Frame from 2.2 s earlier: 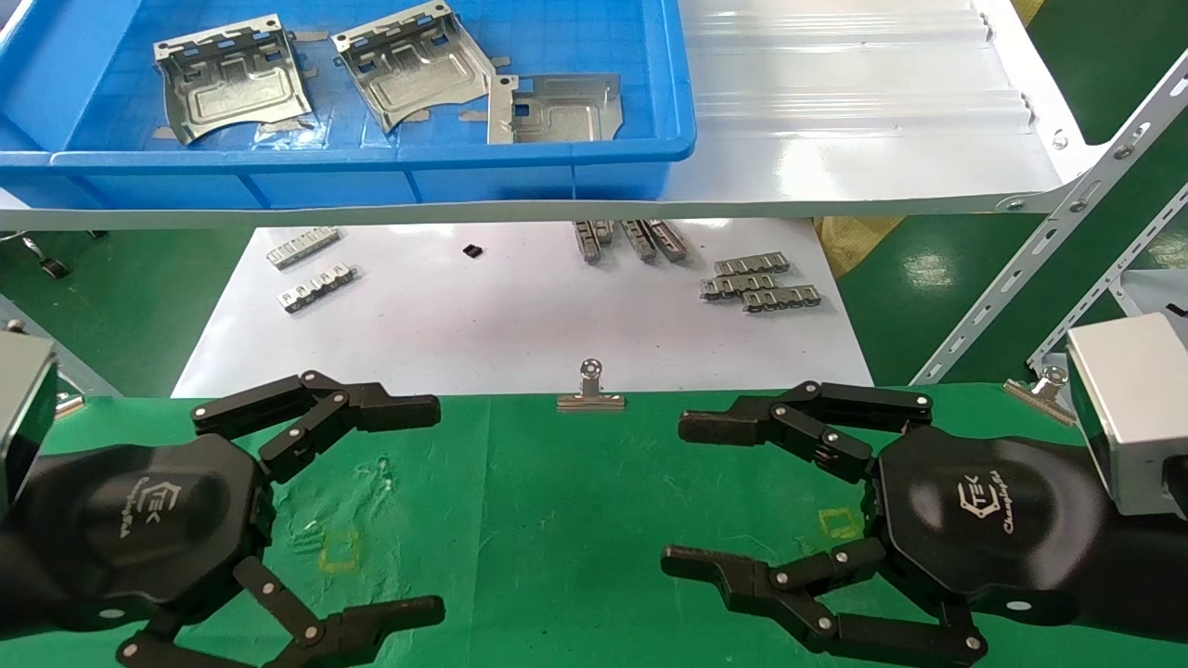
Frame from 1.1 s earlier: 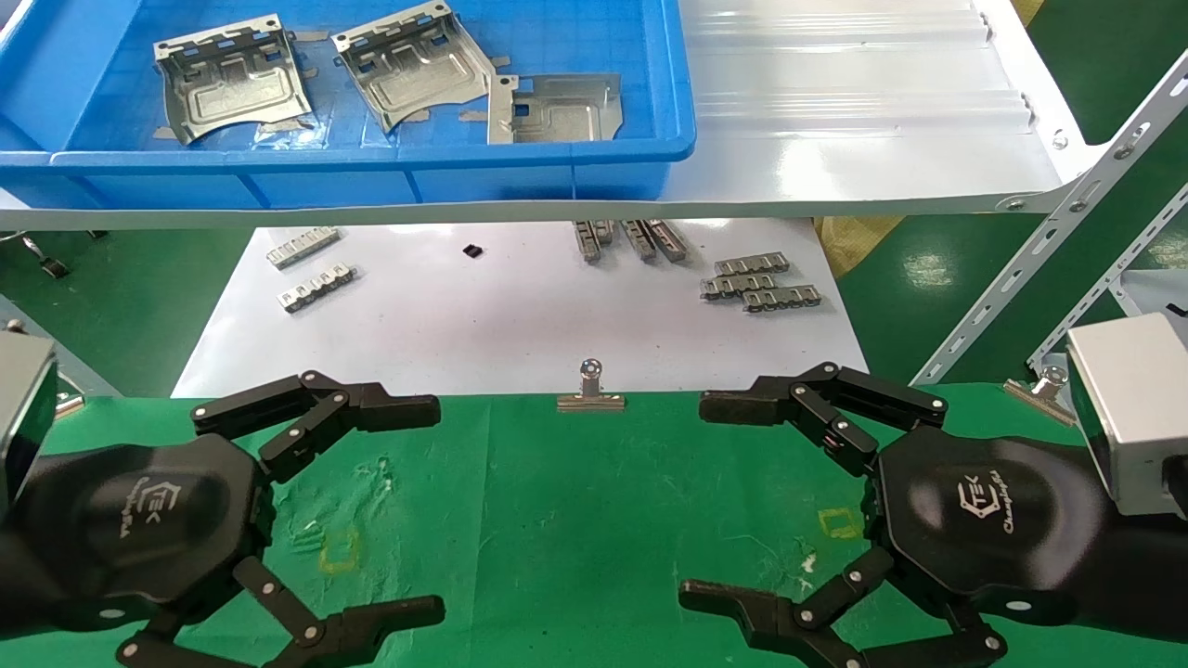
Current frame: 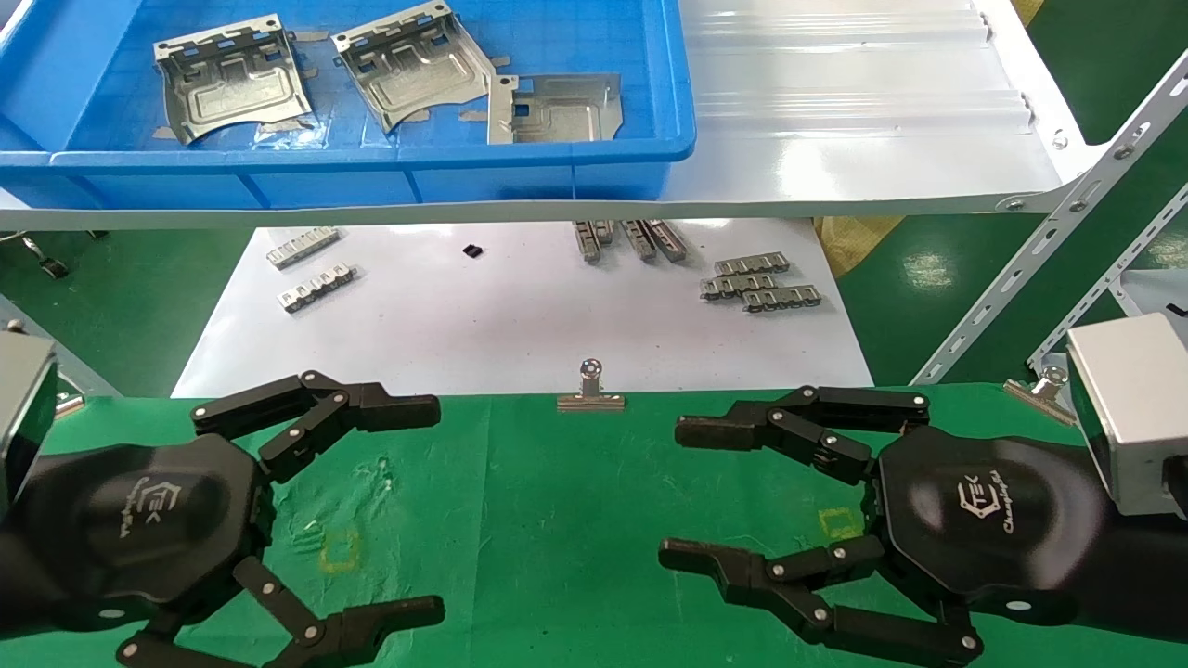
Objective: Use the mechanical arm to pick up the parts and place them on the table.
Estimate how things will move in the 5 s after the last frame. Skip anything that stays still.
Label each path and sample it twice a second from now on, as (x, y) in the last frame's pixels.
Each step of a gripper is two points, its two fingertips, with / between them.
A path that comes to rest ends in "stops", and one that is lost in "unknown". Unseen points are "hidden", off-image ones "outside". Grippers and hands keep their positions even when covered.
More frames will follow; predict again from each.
stamped metal bracket: (232, 80) (232, 80) (232, 80) (232, 80) (232, 80) (233, 79) (236, 78) (241, 63) (249, 58) (193, 2) (212, 4)
robot's left gripper: (439, 583)/(433, 420) (438, 582)/(432, 419) (433, 389)/(409, 260) (443, 57)/outside outside (285, 14)/outside (261, 32)/outside (250, 21)/outside (247, 5)/outside outside outside
robot's right gripper: (676, 566)/(682, 432) (664, 522)/(667, 466) (662, 499)/(663, 487) (662, 498)/(663, 488) (662, 498)/(663, 488) (662, 498)/(663, 488) (662, 498)/(663, 488) (662, 498)/(663, 488) (662, 498)/(663, 488) (662, 505)/(664, 481) (668, 542)/(673, 450)

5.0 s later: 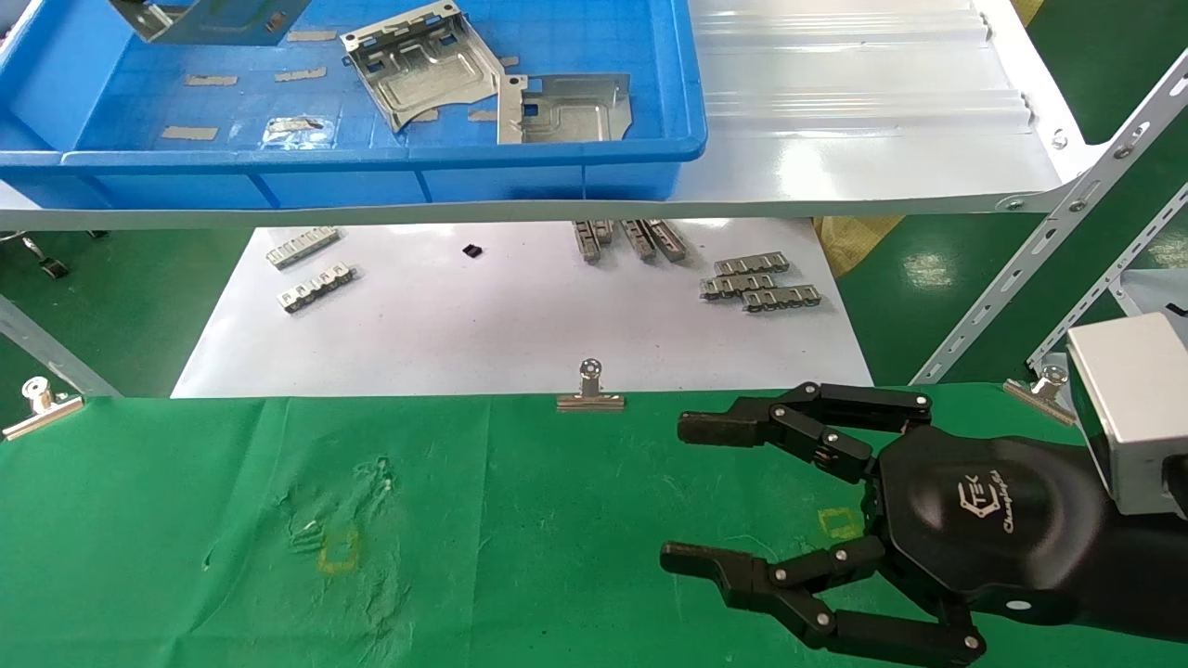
stamped metal bracket: (212, 4) (283, 114) (323, 371) (299, 519) (312, 515) (317, 537) (323, 542) stops
robot's left gripper: outside (366, 3)/outside (393, 332)/(394, 322) (346, 445)/(347, 438) (348, 462)/(349, 456) (339, 495)/(340, 487) (349, 516)/(350, 489) (386, 534)/(378, 462) (392, 549)/(380, 445) (421, 552)/(408, 434) (442, 559)/(429, 427)
robot's right gripper: (668, 542)/(673, 450) (685, 584)/(691, 420) (695, 602)/(702, 409) stops

